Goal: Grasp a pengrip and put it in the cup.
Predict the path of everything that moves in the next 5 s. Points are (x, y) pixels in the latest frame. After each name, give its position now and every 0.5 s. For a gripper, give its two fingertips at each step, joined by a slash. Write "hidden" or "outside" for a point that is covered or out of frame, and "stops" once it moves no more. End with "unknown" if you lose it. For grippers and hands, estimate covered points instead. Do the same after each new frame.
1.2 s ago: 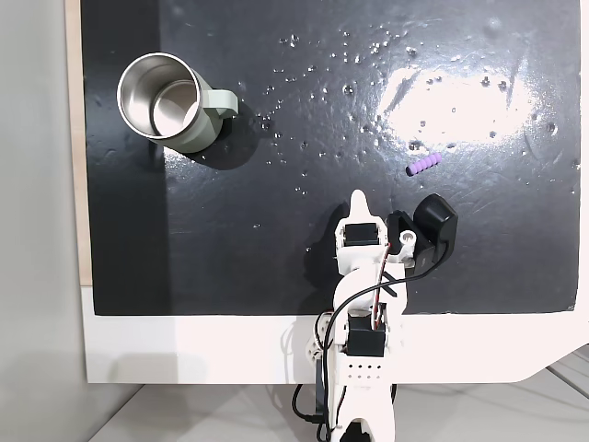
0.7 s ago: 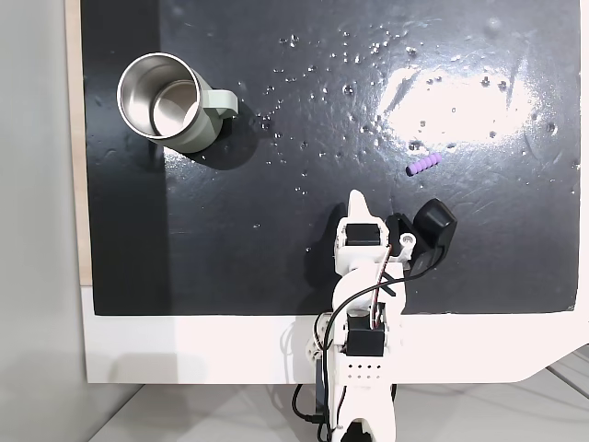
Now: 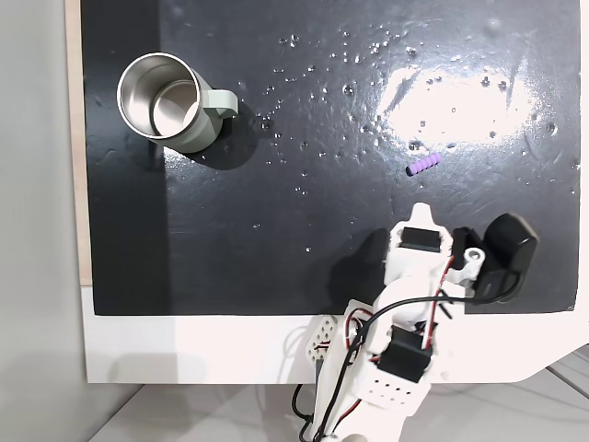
purple pen grip: (423, 165) hidden hidden hidden hidden hidden hidden hidden (264, 84) (189, 73) (135, 78)
gripper: (426, 206)/(426, 206) (470, 177)/(472, 162) (454, 160)/(447, 124) (434, 173)/(424, 137) (431, 171)/(425, 152) (431, 169)/(431, 167) (417, 157)/(417, 156) (339, 126)/(338, 125) (271, 75)/(271, 73) (181, 67)/(180, 66) (133, 81)/(132, 80)

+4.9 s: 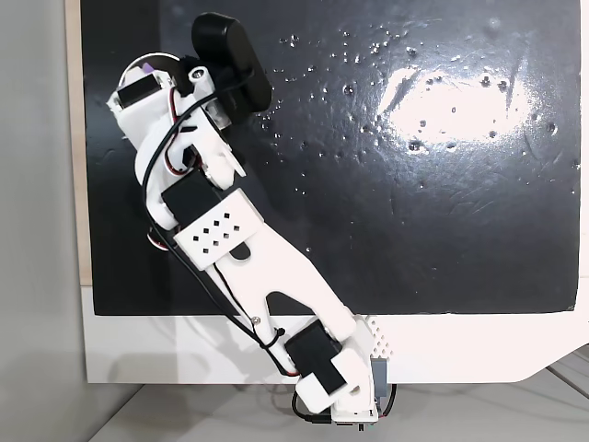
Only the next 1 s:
gripper: (137, 78)/(136, 77) (133, 80)/(119, 58) (140, 86)/(112, 48)

